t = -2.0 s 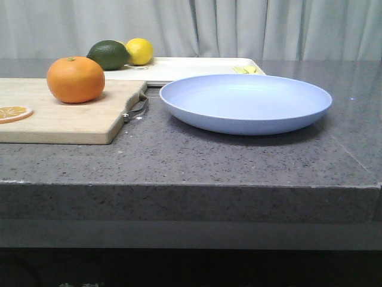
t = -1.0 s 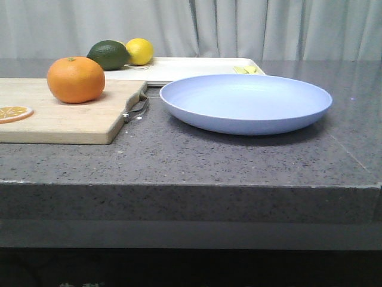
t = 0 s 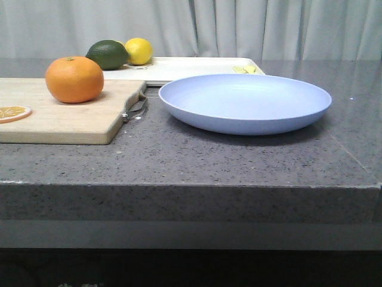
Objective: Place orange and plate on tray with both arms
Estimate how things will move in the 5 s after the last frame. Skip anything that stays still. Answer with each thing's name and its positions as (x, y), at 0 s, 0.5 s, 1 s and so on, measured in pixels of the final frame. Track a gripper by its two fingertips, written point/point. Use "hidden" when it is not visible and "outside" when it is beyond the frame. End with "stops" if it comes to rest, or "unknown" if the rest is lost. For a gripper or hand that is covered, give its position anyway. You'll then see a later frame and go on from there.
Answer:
orange: (76, 80) (76, 80) (76, 80) (76, 80) (76, 80) (76, 80) (76, 80) (88, 43) (173, 60) (238, 89) (239, 89)
robot's left gripper: outside outside outside outside (1, 61)/(51, 55) (98, 93)/(138, 95) (101, 126)/(138, 131) (118, 89)/(150, 92) (244, 102)/(282, 107) (263, 126)/(308, 134) (257, 81)/(300, 87)

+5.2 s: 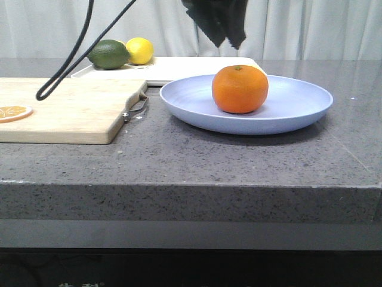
orange: (240, 89) (240, 89) (240, 89) (240, 89) (240, 89) (240, 89) (240, 89) (231, 80) (201, 59) (150, 32) (150, 53)
light blue plate: (246, 104) (246, 104) (246, 104) (246, 104) (246, 104) (246, 104) (246, 104) (241, 92) (221, 67) (185, 37) (180, 58)
robot's left gripper: (266, 83)/(279, 84) (255, 92)/(255, 92) (108, 60)/(108, 60) outside outside stops
robot's right gripper: outside outside outside outside outside (323, 66)/(373, 76) (297, 96)/(336, 104) (304, 97)/(310, 99) (283, 41)/(286, 43) (232, 34)/(235, 35) (226, 58)/(228, 60)

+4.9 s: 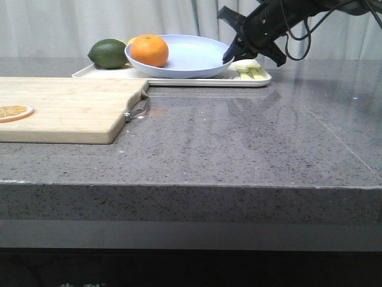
orange: (150, 51) (151, 58) stops
light blue plate: (180, 57) (180, 63) stops
robot's right gripper: (226, 58)/(228, 59) (223, 56)/(230, 62) (256, 1)/(271, 9) outside outside outside stops

